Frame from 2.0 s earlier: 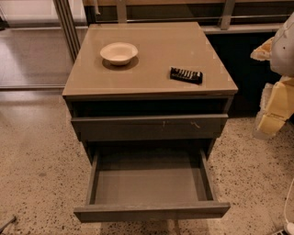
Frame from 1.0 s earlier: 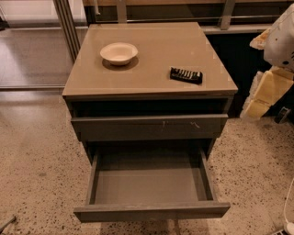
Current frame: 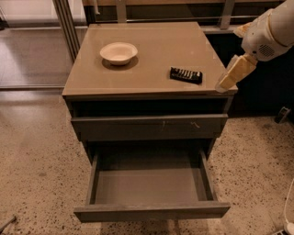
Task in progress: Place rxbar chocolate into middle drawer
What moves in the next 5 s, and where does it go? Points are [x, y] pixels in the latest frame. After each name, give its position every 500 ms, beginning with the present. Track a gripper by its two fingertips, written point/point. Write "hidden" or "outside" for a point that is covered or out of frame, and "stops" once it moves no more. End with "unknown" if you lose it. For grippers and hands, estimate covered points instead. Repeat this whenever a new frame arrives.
robot gripper with yellow fingers: [220, 89]/[235, 31] [207, 86]/[222, 35] [195, 83]/[209, 38] [187, 81]/[201, 41] [187, 81]/[202, 42] [187, 82]/[203, 44] [186, 83]/[203, 47] [185, 83]/[200, 52] [183, 84]/[196, 59] [183, 84]/[192, 62] [183, 82]/[188, 67]

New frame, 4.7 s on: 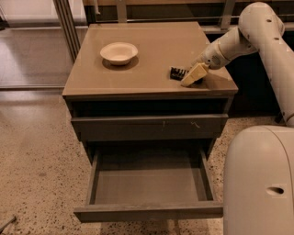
black rxbar chocolate bar: [186, 76] [186, 75] [187, 75] [187, 74] [187, 74] [183, 75] [181, 75] [179, 76] [183, 78] [184, 98] [182, 120]
robot gripper with yellow fingers: [183, 84]/[190, 65] [183, 81]/[187, 69] [184, 80]/[187, 70] [184, 79]/[187, 69] [183, 79]/[187, 69] [181, 79]/[183, 69] [178, 80]/[181, 68] [177, 81]/[179, 68] [181, 84]/[182, 69] [181, 105]/[182, 90] [179, 128]/[180, 113]

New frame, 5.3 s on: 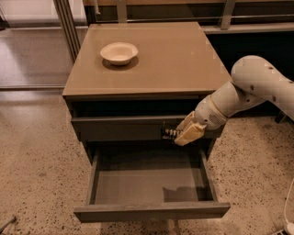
black rxbar chocolate bar: [180, 135] [179, 139] [175, 148] [175, 154] [175, 161] [179, 166] [181, 171] [180, 174] [177, 175] stops
robot gripper with yellow fingers: [177, 143]/[177, 129] [177, 146]/[177, 132] [174, 155]/[173, 140] [173, 161]/[173, 147] [173, 167]/[172, 154] [179, 172]/[177, 158] [182, 178]/[181, 163] [181, 180]/[179, 166] [178, 181]/[176, 168] stops

